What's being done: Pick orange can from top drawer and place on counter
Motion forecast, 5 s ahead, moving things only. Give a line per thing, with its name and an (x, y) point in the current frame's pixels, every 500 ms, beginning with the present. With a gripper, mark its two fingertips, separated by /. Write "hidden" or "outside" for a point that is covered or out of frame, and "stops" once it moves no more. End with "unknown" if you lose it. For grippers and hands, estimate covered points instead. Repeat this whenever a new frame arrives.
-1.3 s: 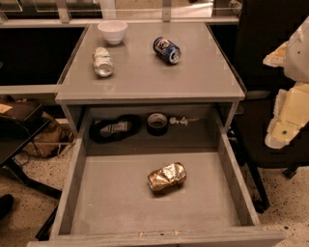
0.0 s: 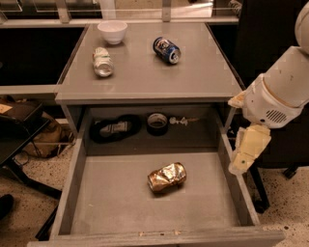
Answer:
crushed orange can: (167, 177) (167, 177) (167, 177) (167, 177) (167, 177) (167, 177) (167, 177) (167, 177) (167, 178) (166, 176) (166, 166)
robot gripper: (229, 102)/(234, 172) (226, 105)/(230, 172) (214, 114)/(220, 177) (205, 127)/(210, 183) (193, 135)/(198, 188) (183, 140)/(190, 190) (174, 144)/(182, 192) (167, 150)/(176, 196) (164, 160)/(172, 195) (164, 164)/(169, 189) (165, 155)/(170, 178)

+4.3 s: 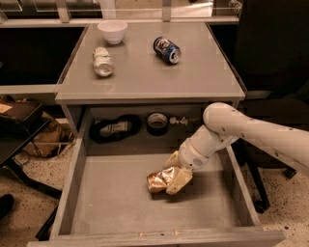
crushed orange can: (166, 180) (166, 170) (166, 159) (166, 141) (165, 131) (165, 113) (166, 89) (169, 82) (170, 80) stops
robot gripper: (163, 167)/(169, 192) (164, 158)/(170, 182) (166, 149)/(170, 171) (167, 129)/(171, 153) (165, 119)/(170, 144) (165, 102)/(169, 126) (167, 79)/(168, 102) (171, 74)/(170, 96) (172, 72)/(171, 95) stops

